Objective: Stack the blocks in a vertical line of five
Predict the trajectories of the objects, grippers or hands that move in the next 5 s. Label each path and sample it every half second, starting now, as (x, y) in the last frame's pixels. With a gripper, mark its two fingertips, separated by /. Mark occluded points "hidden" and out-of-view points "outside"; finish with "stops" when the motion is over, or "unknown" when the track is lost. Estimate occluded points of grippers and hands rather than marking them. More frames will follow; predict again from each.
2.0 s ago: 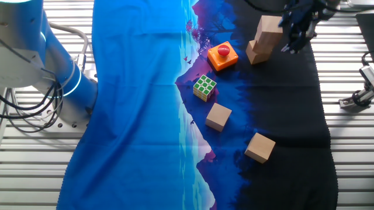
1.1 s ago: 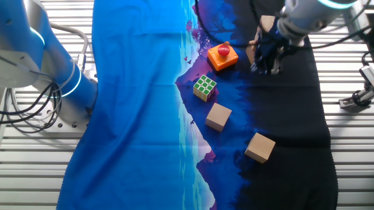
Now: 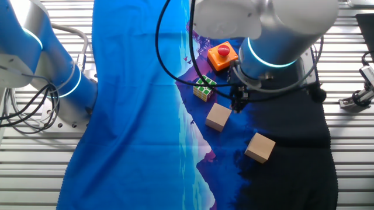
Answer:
wooden block: (219, 117) (219, 117) (219, 117) (218, 116) (217, 115) (217, 114) (217, 113) (217, 113) (217, 113) (219, 111) (230, 99)
gripper: (230, 87)/(232, 103) (229, 86)/(228, 115) (224, 94)/(223, 125) (221, 99)/(220, 125) (219, 101)/(219, 125) (219, 98)/(219, 128) (219, 99)/(219, 128) (219, 102)/(219, 127) (219, 105)/(219, 125) (222, 101)/(222, 122) (231, 92)/(233, 114)

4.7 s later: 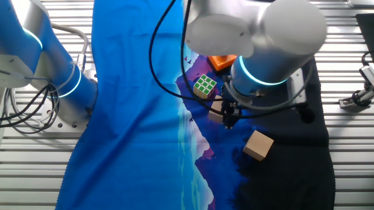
wooden block: (221, 110) (236, 92) (251, 72) (261, 52) (269, 34) (274, 23) (275, 21) (275, 22) stops
gripper: (225, 99)/(226, 120) (237, 84)/(239, 106) (255, 58)/(256, 81) (265, 38)/(264, 60) (277, 21)/(275, 42) (278, 13)/(276, 33) (280, 12)/(277, 33) (280, 14)/(277, 34) (280, 14)/(277, 34) (278, 14)/(279, 34) (275, 14)/(282, 34)

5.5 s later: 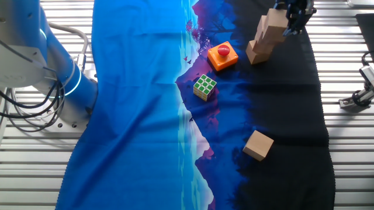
wooden block: (275, 25) (276, 22) (277, 18) (278, 15) (278, 14) (278, 15) stops
gripper: (274, 14)/(283, 34) (276, 9)/(283, 27) (277, 6)/(284, 24) (277, 6)/(284, 24) (277, 5)/(283, 23) (276, 5)/(283, 25) outside/(287, 26) outside/(286, 21) (272, 4)/(282, 24) (253, 34)/(256, 39) (241, 56)/(241, 56)

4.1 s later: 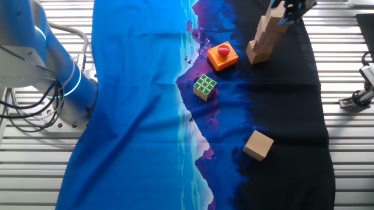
gripper: (270, 10)/(278, 25) (249, 39)/(251, 42) (240, 57)/(240, 57) (230, 67)/(230, 67) (227, 69)/(227, 69) (227, 69)/(227, 69) (228, 69)/(228, 69) (227, 69)/(227, 69) (227, 69)/(227, 69) (228, 72)/(229, 78) (230, 90)/(232, 96)

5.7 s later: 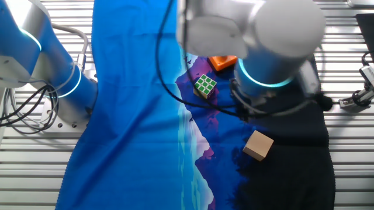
gripper: (235, 102)/(239, 114) (249, 111)/(257, 130) (252, 119)/(259, 138) (253, 120)/(258, 144) (252, 117)/(261, 147) (248, 117)/(266, 146) (242, 122)/(271, 141) (242, 129)/(269, 139) (244, 131)/(270, 141) (247, 130)/(271, 145) (247, 129)/(270, 145)

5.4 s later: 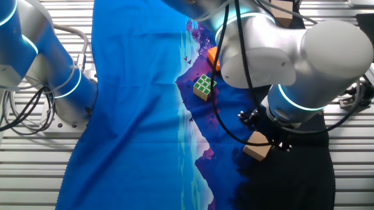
wooden block: (258, 145) (258, 145) (258, 145) (258, 145) (258, 145) (258, 145) (258, 144) (260, 136) (270, 115) (280, 95) (288, 83)
gripper: (246, 128)/(272, 146) (249, 126)/(270, 148) (249, 127)/(268, 147) (251, 134)/(269, 153) (251, 135)/(268, 155) (252, 136)/(267, 154) (252, 134)/(266, 152) (255, 126)/(268, 145) (267, 100)/(278, 122) (285, 71)/(294, 94) (287, 67)/(295, 92)

